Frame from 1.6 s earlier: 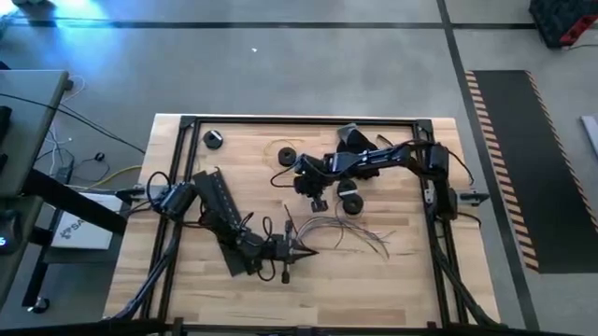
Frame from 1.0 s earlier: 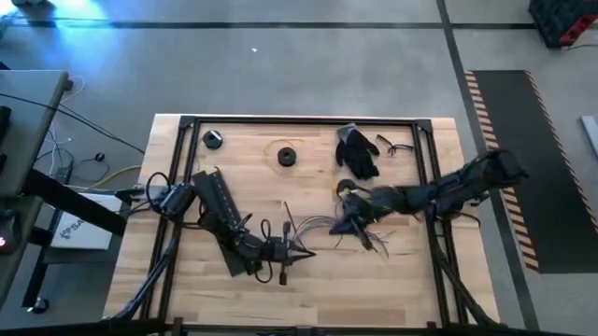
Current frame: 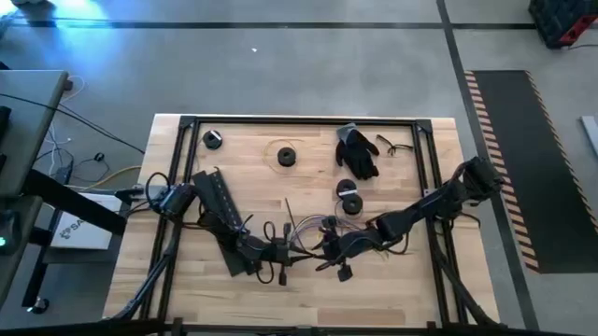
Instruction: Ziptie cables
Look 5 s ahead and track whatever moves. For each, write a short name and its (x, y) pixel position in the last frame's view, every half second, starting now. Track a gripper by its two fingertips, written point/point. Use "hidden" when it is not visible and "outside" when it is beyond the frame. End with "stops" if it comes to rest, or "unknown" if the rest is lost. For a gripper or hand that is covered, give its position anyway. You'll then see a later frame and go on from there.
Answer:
black zip tie: (295, 226) (297, 229) (300, 232) (307, 234) (325, 231) (338, 218) (336, 211) (335, 211) (322, 203) stops
left gripper: (315, 256)/(315, 257) (303, 245)/(304, 248) (292, 233)/(293, 239) (290, 225)/(289, 231) (305, 214)/(299, 219) (312, 207)/(306, 210) (306, 219)/(300, 222) (307, 220)/(302, 224) (312, 220)/(312, 229) (318, 228)/(319, 240) (323, 233)/(324, 245)
right gripper: (311, 249)/(315, 270) (313, 247)/(315, 261) (315, 246)/(316, 253) (318, 244)/(318, 247) (331, 243)/(331, 246) (341, 242)/(344, 243) (335, 229)/(337, 231) (327, 231)/(329, 233) (323, 222)/(325, 225) (320, 219)/(322, 222) (319, 217)/(320, 220)

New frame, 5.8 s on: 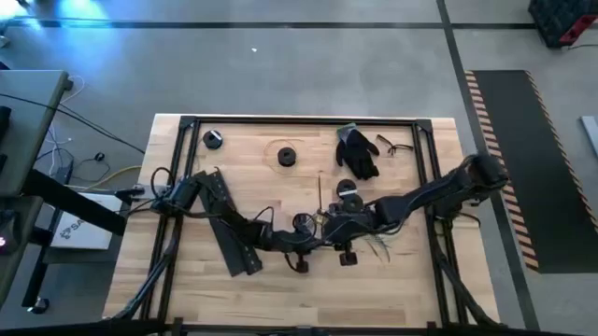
black zip tie: (320, 207) (320, 210) (320, 211) (318, 210) (318, 212) (321, 217) (324, 220) (322, 218) stops
left gripper: (325, 243)/(325, 245) (325, 244)/(325, 245) (325, 244)/(325, 245) (325, 244)/(325, 245) (324, 242)/(324, 244) (323, 238)/(323, 240) (324, 233)/(324, 235) (323, 229)/(323, 231) stops
right gripper: (319, 214)/(321, 219) (323, 188)/(321, 199) (317, 180)/(316, 192) (316, 189)/(316, 201) (313, 194)/(314, 197) (319, 203)/(320, 205) (322, 209)/(323, 211) (318, 205)/(319, 207) stops

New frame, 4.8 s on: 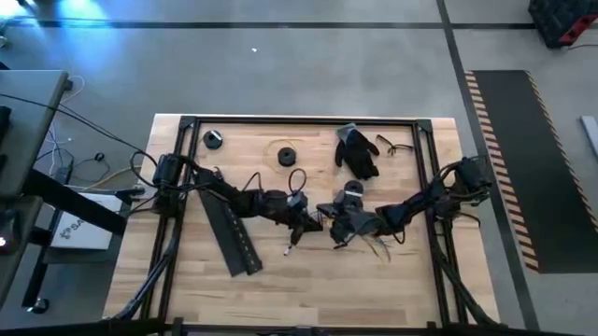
right gripper: (316, 205)/(317, 208) (316, 205)/(317, 208) (315, 206)/(316, 209) (313, 206)/(314, 209) (313, 207)/(313, 210) (312, 210)/(313, 213) (313, 213)/(313, 217) (314, 210)/(314, 217) (313, 208)/(321, 234) (311, 214)/(318, 222) (315, 215)/(321, 222)

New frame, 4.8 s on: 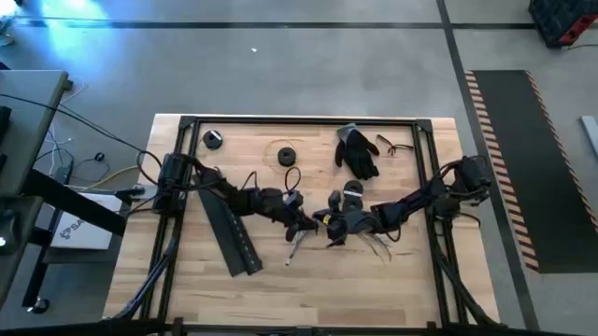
left gripper: (319, 226)/(319, 228) (319, 227)/(319, 229) (318, 219)/(318, 222) (318, 212)/(318, 215) (319, 211)/(319, 216) (321, 214)/(321, 223) (323, 217)/(322, 229) (323, 224)/(322, 234) (324, 231)/(323, 239) stops
right gripper: (313, 214)/(318, 222) (319, 217)/(325, 222) (318, 212)/(322, 217) (318, 207)/(320, 211) (320, 208)/(321, 212) (325, 214)/(326, 218) (328, 219)/(330, 222) (326, 218)/(327, 221) (321, 216)/(323, 220) (316, 216)/(318, 220) (314, 215)/(316, 219)

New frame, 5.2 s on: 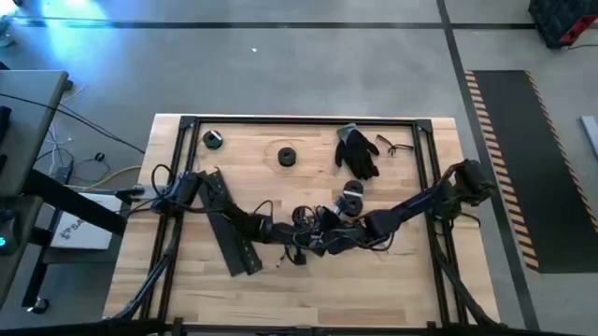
black zip tie: (313, 225) (313, 225) (313, 226) (315, 229) (316, 231) (317, 231) (318, 231) (319, 231) (319, 231) (321, 232) (328, 237)
left gripper: (323, 233)/(323, 238) (322, 232)/(322, 239) (318, 231)/(318, 243) (312, 229)/(313, 245) (312, 218)/(313, 234) (314, 222)/(314, 233) (316, 226)/(315, 232) stops
right gripper: (313, 215)/(315, 218) (315, 218)/(317, 221) (316, 221)/(318, 224) (317, 226)/(319, 229) (318, 227)/(320, 231) (320, 225)/(320, 235) (322, 224)/(319, 239) (323, 223)/(319, 241) (320, 227)/(319, 236) (324, 234)/(325, 238) (355, 258)/(356, 264)

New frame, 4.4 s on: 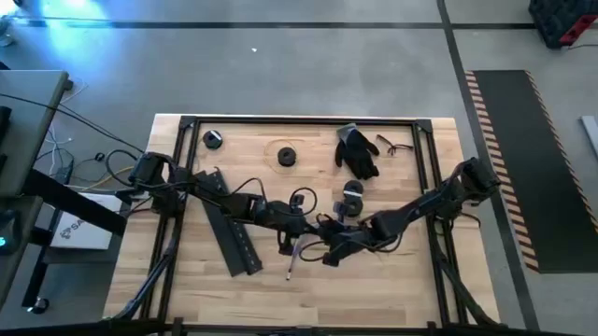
black zip tie: (320, 231) (327, 236) (334, 241) (337, 245) (337, 247) (336, 249) (333, 252) stops
left gripper: (317, 231)/(316, 233) (315, 229)/(314, 232) (314, 228)/(313, 231) (312, 231)/(311, 233) (313, 235)/(312, 237) (313, 237)/(312, 240) (312, 234)/(311, 237) (309, 225)/(308, 235) (288, 228)/(283, 240) (263, 235)/(252, 245) (256, 226)/(250, 231)
right gripper: (318, 230)/(319, 232) (349, 253)/(350, 258) (380, 276)/(381, 285) (372, 270)/(370, 279) (334, 248)/(334, 252) (320, 240)/(321, 243) (344, 262)/(346, 265) (352, 266)/(353, 270) (350, 266)/(348, 275) (348, 265)/(342, 282) (348, 265)/(343, 282)

